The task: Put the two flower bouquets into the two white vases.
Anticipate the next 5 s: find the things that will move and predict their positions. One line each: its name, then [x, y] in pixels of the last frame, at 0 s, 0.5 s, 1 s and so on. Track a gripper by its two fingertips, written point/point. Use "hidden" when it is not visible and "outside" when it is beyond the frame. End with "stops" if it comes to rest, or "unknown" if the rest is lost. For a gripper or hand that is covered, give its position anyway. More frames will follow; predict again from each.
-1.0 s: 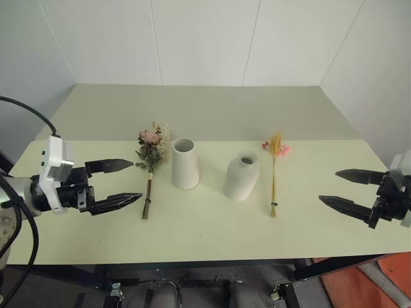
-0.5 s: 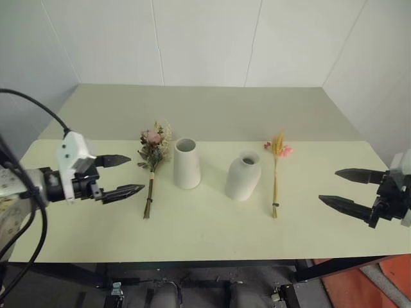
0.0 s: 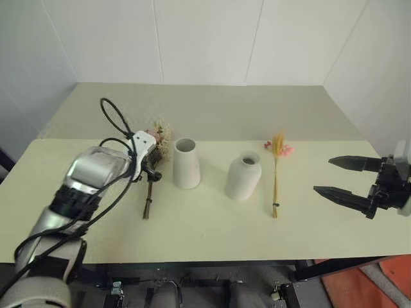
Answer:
pink rose and white sprig bouquet: [152, 160] [149, 159] [142, 126] [165, 41] [183, 54] [181, 93] [180, 99] [180, 98] [180, 98] [179, 98] [176, 98]
yellow wheat and pink flower bouquet: [275, 168] [275, 168] [275, 168] [275, 168] [275, 168] [275, 168] [276, 168] [278, 168] [286, 145] [294, 89] [271, 53]
left gripper: [142, 158]/[163, 160] [146, 162]/[152, 164] [140, 133]/[146, 135] [175, 37]/[180, 40] [192, 74]/[196, 77] [181, 118]/[186, 125] [145, 145]/[153, 177] [144, 152]/[149, 189] [145, 154]/[148, 192] [146, 146]/[149, 183] [146, 129]/[152, 163]
right gripper: [328, 161]/[313, 187] [326, 165]/[313, 194] [322, 165]/[310, 193] [316, 163]/[304, 191] [316, 163]/[301, 192] [312, 163]/[296, 189] [295, 166]/[280, 182] [286, 173]/[278, 179] [285, 159]/[281, 161] [287, 116]/[285, 119] [261, 88]/[259, 90]

